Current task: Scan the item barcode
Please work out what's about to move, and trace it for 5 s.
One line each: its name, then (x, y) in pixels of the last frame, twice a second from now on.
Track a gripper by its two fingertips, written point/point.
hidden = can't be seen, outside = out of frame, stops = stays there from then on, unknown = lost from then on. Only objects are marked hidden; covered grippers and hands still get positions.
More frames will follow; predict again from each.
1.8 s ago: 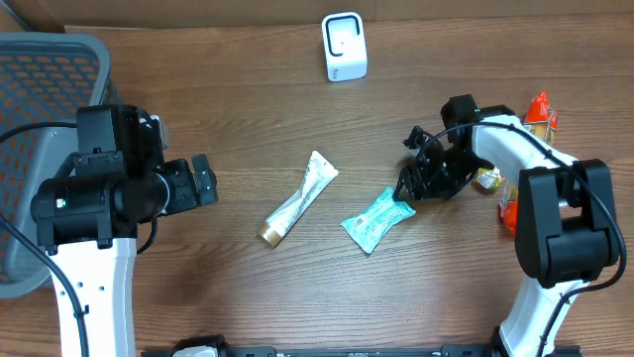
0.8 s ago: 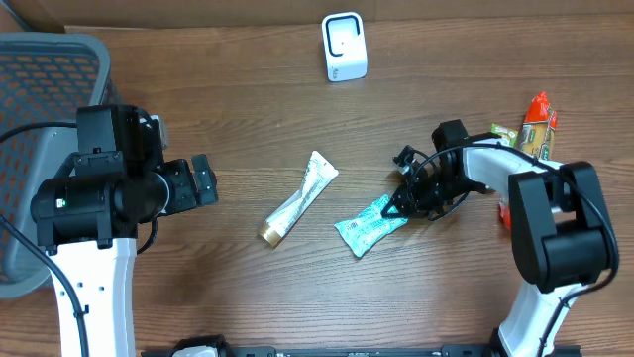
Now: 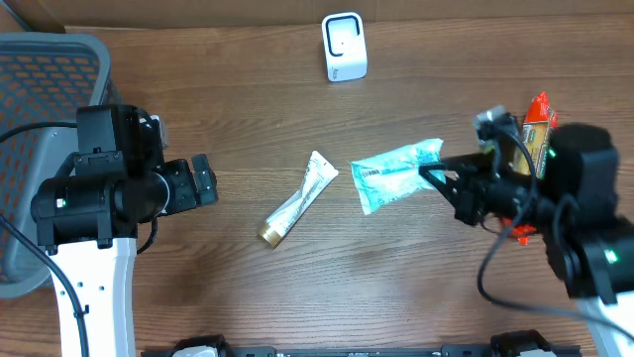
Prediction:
teal snack packet: (397, 175) (403, 173) (406, 151) hidden (359, 5) (351, 10) (346, 16) (359, 28) (384, 42) (408, 57) (498, 141)
robot's right gripper: (424, 167)/(424, 167) (430, 168)/(430, 168) (429, 148)/(429, 148) (378, 38)/(378, 38) (366, 4)/(366, 4) (356, 8)/(357, 8) (350, 11)/(350, 11) (350, 19)/(350, 19) (347, 17)/(347, 16) (436, 54)/(436, 54) (518, 140)/(521, 142)

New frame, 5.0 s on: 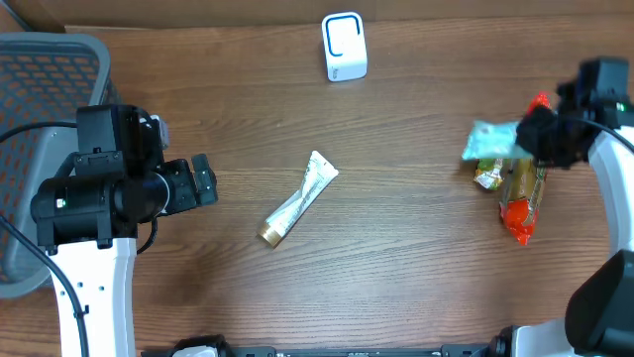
teal snack packet: (498, 141) (451, 162) (438, 159) stops
robot's right gripper: (518, 140)/(521, 142) (508, 127)/(537, 154) (425, 140)/(465, 152) (388, 156)/(434, 160) (363, 168)/(408, 166) (346, 182)/(388, 181) (343, 180)/(385, 178) stops

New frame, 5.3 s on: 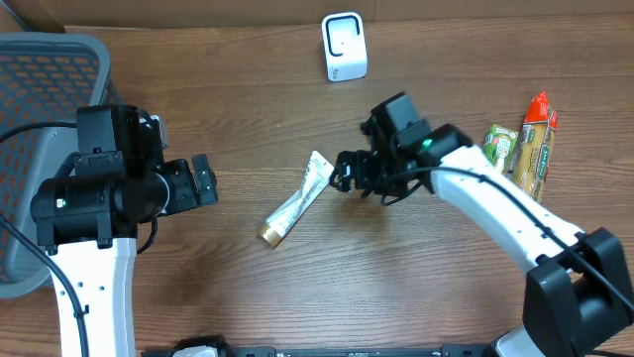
white tube with gold cap: (299, 199) (299, 199) (299, 199) (300, 202) (316, 210) (330, 211) (324, 220) (310, 241) (296, 263) stops
robot's right gripper: (332, 182)/(371, 186) (299, 189)/(338, 196) (286, 197)/(324, 207) (279, 209)/(308, 216) (313, 223)/(336, 224) (337, 200)/(370, 189) (336, 183)/(337, 182) (306, 230)/(312, 229) (317, 215)/(343, 211) (298, 237)/(337, 250) (304, 244)/(338, 268)

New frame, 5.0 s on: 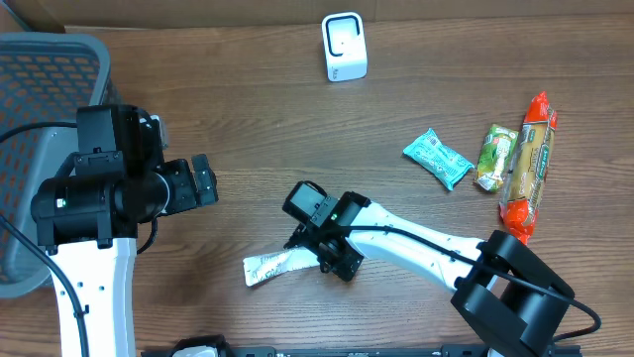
teal snack packet: (438, 159) (438, 159) (438, 159) (438, 159) (438, 159) (438, 159) (445, 160) (464, 163) (498, 166) (520, 166) (518, 164)
white tube with gold cap: (295, 261) (306, 262) (308, 257) (309, 257) (311, 257) (320, 251) (331, 242) stops
green snack pouch: (496, 158) (496, 158) (496, 158) (496, 158) (496, 158) (496, 158) (498, 159) (502, 162) (528, 167) (547, 172) (550, 171)
long pasta pack with orange ends: (530, 168) (530, 168) (530, 168) (530, 168) (530, 168) (530, 168) (530, 168) (530, 168) (554, 174) (573, 179) (579, 180)
robot's right gripper: (304, 244)/(338, 268) (309, 229)/(333, 237) (314, 212)/(342, 203) (313, 222)/(345, 228) (300, 239)/(330, 241) (309, 230)/(311, 229) (347, 174)/(361, 172) (417, 155)/(421, 156) (477, 152)/(480, 154) (478, 156)/(487, 163) (368, 215)/(393, 216)

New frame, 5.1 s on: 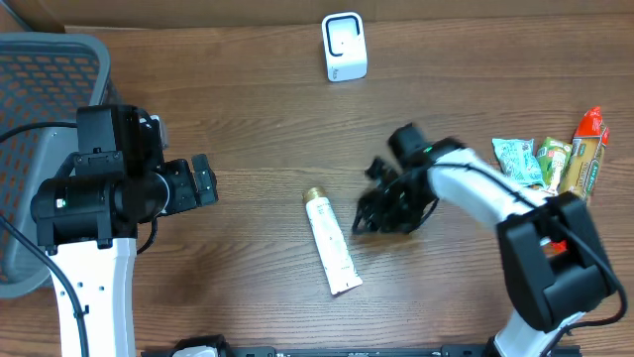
white tube with gold cap: (331, 242) (329, 242) (346, 230) (373, 212) (372, 212) (370, 212) (368, 213) (370, 215) (371, 218) (373, 219) (398, 211)
robot's right gripper: (356, 232)/(381, 230) (330, 260)/(354, 253) (351, 253)/(351, 253) (363, 234)/(388, 223) (373, 209)/(418, 205) (363, 241)/(395, 236) (369, 233)/(372, 233) (365, 234)/(372, 234) (359, 235)/(385, 235) (368, 242)/(369, 242) (400, 222)/(401, 222)

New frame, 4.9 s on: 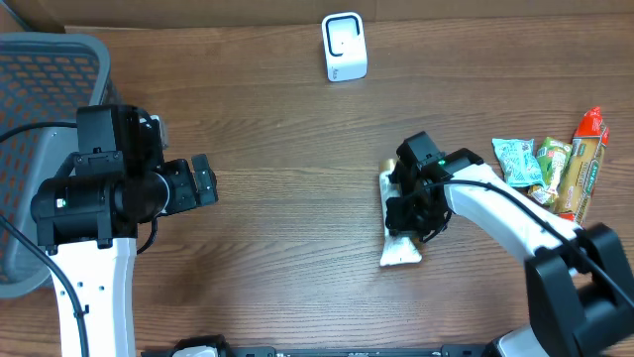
white tube with gold cap: (396, 212) (403, 207) (407, 215) (416, 212) (417, 210) (411, 211) (412, 213) (401, 192) (401, 193) (395, 177) (390, 137)
robot's right gripper: (396, 231)/(397, 231) (409, 228)/(413, 226) (382, 244)/(424, 226) (400, 230)/(443, 227) (396, 236)/(429, 235) (401, 236)/(407, 236) (408, 237)/(410, 237) (393, 219)/(396, 218) (396, 219)/(398, 218) (389, 215)/(392, 214) (389, 195)/(391, 194)

